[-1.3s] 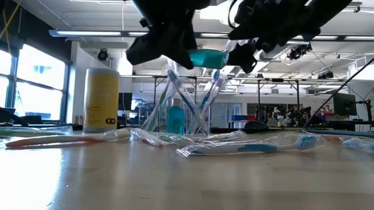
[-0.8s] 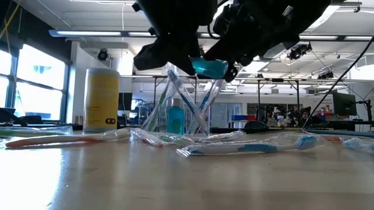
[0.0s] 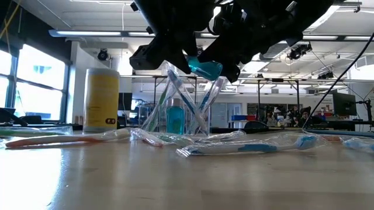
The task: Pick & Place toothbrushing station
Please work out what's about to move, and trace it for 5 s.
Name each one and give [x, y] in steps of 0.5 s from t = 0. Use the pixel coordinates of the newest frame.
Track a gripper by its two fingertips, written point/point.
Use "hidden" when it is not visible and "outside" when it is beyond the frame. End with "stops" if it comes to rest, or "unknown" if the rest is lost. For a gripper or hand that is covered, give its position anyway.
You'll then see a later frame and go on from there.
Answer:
small blue mouthwash bottle: [202, 67] [201, 67] [201, 68] [200, 69] [199, 65] [199, 64] [199, 64] [199, 64] [199, 63] [176, 69] [167, 71]
robot's left gripper: [195, 61]/[189, 70] [195, 60]/[189, 69] [196, 58]/[188, 70] [189, 30]/[185, 42] [179, 43]/[179, 38] [187, 55]/[188, 52] [192, 67]/[192, 65] [194, 65]/[195, 64] [195, 64]/[195, 63] [173, 69]/[173, 69] [157, 69]/[157, 69]
robot's right gripper: [199, 60]/[198, 73] [201, 68]/[201, 76] [201, 71]/[201, 75] [201, 73]/[201, 76] [200, 68]/[200, 72] [200, 67]/[200, 71] [200, 67]/[200, 71] [200, 67]/[200, 71] [200, 67]/[199, 71] [204, 76]/[205, 82] [207, 79]/[208, 87]

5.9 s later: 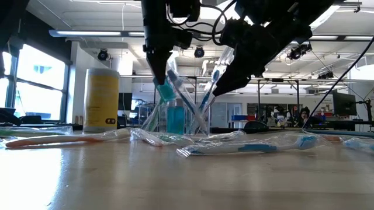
small blue mouthwash bottle: [163, 84] [162, 92] [162, 95] [167, 112] [169, 117] stops
wrapped orange toothbrush: [68, 139] [68, 139] [68, 139] [68, 139] [68, 139] [68, 139] [68, 139] [67, 139] [63, 132] [60, 102] [101, 84]
robot's left gripper: [160, 84]/[160, 84] [158, 90]/[159, 90] [159, 95]/[159, 94] [164, 94]/[164, 94] [158, 66]/[158, 63] [116, 78]/[112, 76] [108, 112]/[104, 116] [98, 140]/[96, 144] [92, 144]/[91, 145] [74, 103]/[74, 104] [130, 16]/[130, 16]
robot's right gripper: [218, 85]/[214, 94] [218, 86]/[215, 94] [218, 86]/[215, 94] [218, 86]/[215, 94] [222, 82]/[216, 91] [233, 89]/[225, 98] [236, 96]/[230, 103] [235, 96]/[229, 102] [234, 95]/[228, 101] [255, 97]/[246, 107] [256, 57]/[252, 71]

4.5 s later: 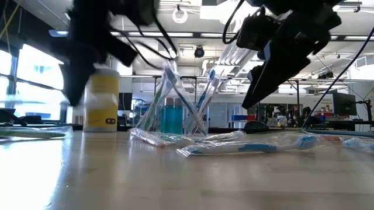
wrapped orange toothbrush: [60, 102] [101, 84] [141, 67] [149, 81] [150, 94] stops
wrapped orange toothbrush: [310, 137] [310, 137] [310, 137] [310, 137] [310, 137] [310, 137] [310, 137] [310, 137] [282, 111] [246, 74] [214, 55]
robot's left gripper: [74, 103]/[74, 104] [130, 16]/[130, 16] [157, 44]/[157, 43] [153, 70]/[153, 70] [157, 85]/[157, 84] [157, 87]/[158, 82] [158, 83]/[159, 78] [157, 74]/[158, 68] [157, 58]/[153, 51] [151, 64]/[150, 64] [148, 69]/[146, 67]
robot's right gripper: [255, 97]/[246, 107] [256, 57]/[252, 71] [250, 59]/[254, 70] [236, 69]/[243, 74] [230, 79]/[236, 77] [243, 86]/[246, 81] [299, 112]/[301, 108] [303, 146]/[302, 139] [290, 139]/[290, 139] [221, 52]/[221, 52] [212, 16]/[212, 16]

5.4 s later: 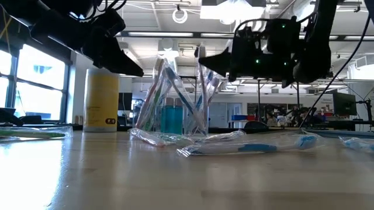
wrapped green toothbrush: hidden hidden hidden hidden hidden hidden hidden hidden hidden [51, 102] [120, 52]
robot's left gripper: [143, 74]/[142, 71] [117, 85]/[116, 78] [87, 107]/[88, 100] [69, 85]/[58, 75] outside outside outside outside outside [54, 105]/[54, 105] [134, 28]/[134, 28]
robot's right gripper: [200, 60]/[200, 60] [198, 78]/[198, 78] [198, 74]/[199, 77] [201, 69]/[204, 76] [202, 59]/[205, 65] [202, 56]/[204, 63] [205, 61]/[205, 66] [211, 69]/[207, 71] [215, 71]/[209, 73] [216, 73]/[211, 75] [213, 62]/[213, 64]

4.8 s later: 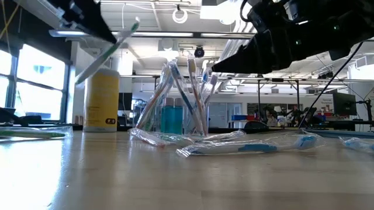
wrapped orange toothbrush: [198, 94] [198, 94] [198, 94] [198, 94] [198, 94] [198, 94] [196, 94] [191, 95] stops
wrapped green toothbrush: [108, 53] [139, 50] [149, 75] [153, 80] [152, 85] [151, 91] [151, 96] [151, 99] stops
robot's left gripper: [118, 42]/[118, 42] [142, 40]/[142, 40] [152, 65]/[152, 65] [158, 61]/[158, 61] [159, 75]/[159, 75] [152, 86]/[152, 86] [152, 91]/[152, 91] [151, 97]/[151, 97] [150, 99]/[152, 95] [151, 93]/[153, 89] [149, 81]/[149, 75]
robot's right gripper: [215, 68]/[213, 69] [211, 54]/[212, 58] [210, 50]/[211, 56] [211, 53]/[212, 58] [211, 53]/[212, 59] [212, 55]/[212, 61] [211, 53]/[212, 59] [212, 55]/[212, 61] [219, 79]/[220, 79] [230, 85]/[233, 88] [232, 87]/[234, 91]

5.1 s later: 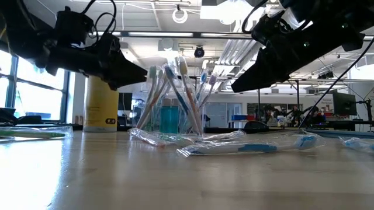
wrapped green toothbrush: [30, 133] [30, 133] [30, 133] [30, 133] [31, 133] [35, 134] [106, 76] [167, 64] [200, 52] [228, 36] [244, 27]
robot's left gripper: [147, 79]/[147, 73] [118, 77]/[113, 73] [12, 99]/[10, 96] outside outside outside [88, 95]/[88, 95] [163, 62]/[162, 63] [214, 45]/[213, 47] [230, 45]/[229, 46] [233, 43]/[231, 44]
robot's right gripper: [232, 87]/[234, 91] [233, 89]/[234, 91] [233, 90]/[233, 93] [233, 90]/[233, 94] [233, 89]/[234, 94] [234, 89]/[234, 95] [231, 73]/[230, 88] [215, 37]/[215, 65] [215, 27]/[212, 55] [217, 26]/[212, 53] [214, 38]/[214, 40]

